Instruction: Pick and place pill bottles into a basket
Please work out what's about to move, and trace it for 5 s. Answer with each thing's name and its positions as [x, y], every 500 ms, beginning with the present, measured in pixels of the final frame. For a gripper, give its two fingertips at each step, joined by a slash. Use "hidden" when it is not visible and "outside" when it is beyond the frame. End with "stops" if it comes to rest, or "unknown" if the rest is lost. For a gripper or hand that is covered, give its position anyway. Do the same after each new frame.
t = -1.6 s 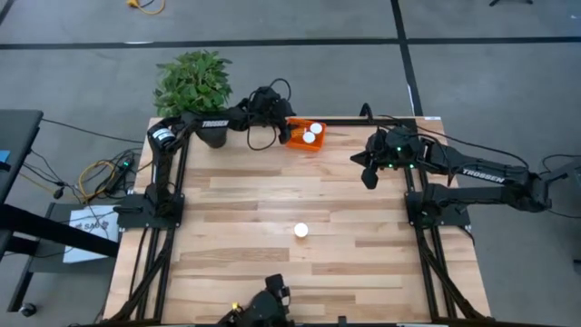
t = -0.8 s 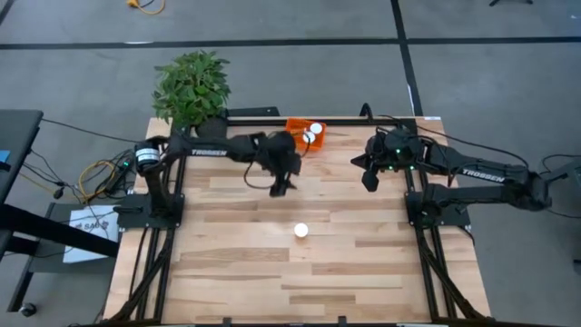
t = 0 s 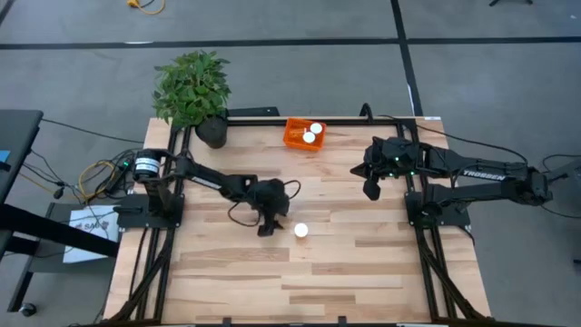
robot's left gripper: [286, 216]/[283, 228] [284, 215]/[283, 227] [284, 213]/[283, 225] [281, 211]/[280, 224] [267, 193]/[267, 205] [266, 185]/[265, 197] [263, 185]/[263, 197] [262, 188]/[261, 201] [269, 194]/[267, 207] [271, 196]/[270, 209] [270, 199]/[270, 212]
robot's right gripper: [350, 172]/[351, 172] [351, 172]/[351, 172] [351, 172]/[351, 172] [334, 152]/[335, 147] [317, 126]/[317, 120] [303, 125]/[302, 119] [300, 130]/[299, 124] [304, 157]/[303, 152] [313, 199]/[312, 193] [313, 208]/[314, 202] [312, 226]/[311, 217]

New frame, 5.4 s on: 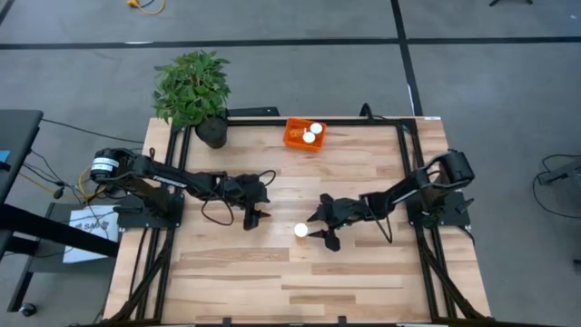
amber pill bottle with white cap: [300, 231] [300, 231] [300, 231] [300, 231] [300, 231] [300, 230] [300, 229] [296, 221] [292, 193] [298, 157] [304, 120]
robot's right gripper: [308, 235]/[307, 222] [307, 239]/[305, 226] [307, 239]/[305, 226] [305, 241]/[302, 224] [302, 242]/[297, 224] [301, 239]/[298, 224] [300, 237]/[298, 226] [296, 232]/[294, 220] [285, 196]/[285, 184] [288, 143]/[291, 132] [299, 124]/[304, 115]

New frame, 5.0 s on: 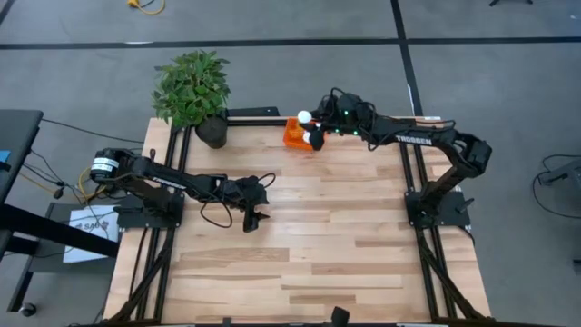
amber pill bottle with white cap: [304, 120] [311, 116] [302, 119] [295, 123] [296, 128] [299, 130] [298, 134] [298, 137] stops
robot's left gripper: [269, 204]/[269, 216] [269, 204]/[269, 216] [269, 204]/[270, 216] [269, 204]/[269, 216] [269, 204]/[269, 216] [269, 204]/[269, 216] [269, 204]/[270, 216] [269, 204]/[270, 216] [269, 204]/[270, 216] [275, 196]/[275, 209] [247, 188]/[248, 203]
robot's right gripper: [299, 124]/[304, 115] [307, 121]/[312, 112] [300, 113]/[304, 104] [290, 128]/[294, 120] [292, 134]/[297, 126] [294, 133]/[299, 126] [293, 139]/[298, 132] [292, 140]/[298, 132] [291, 137]/[297, 129] [298, 120]/[305, 110] [340, 142]/[342, 128]

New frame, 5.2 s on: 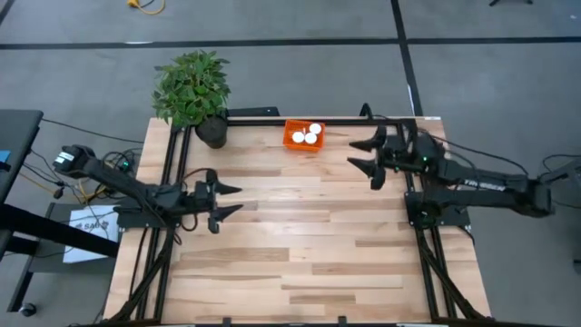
robot's left gripper: [242, 190]/[244, 205] [240, 190]/[242, 204] [237, 184]/[241, 195] [237, 188]/[241, 200] [231, 190]/[234, 202] [223, 173]/[227, 184] [217, 160]/[222, 169] [214, 155]/[221, 164] stops
robot's right gripper: [348, 157]/[349, 143] [348, 167]/[351, 154] [353, 167]/[356, 154] [348, 176]/[351, 164] [349, 184]/[352, 173] [361, 196]/[359, 183] [366, 188]/[365, 174] stops

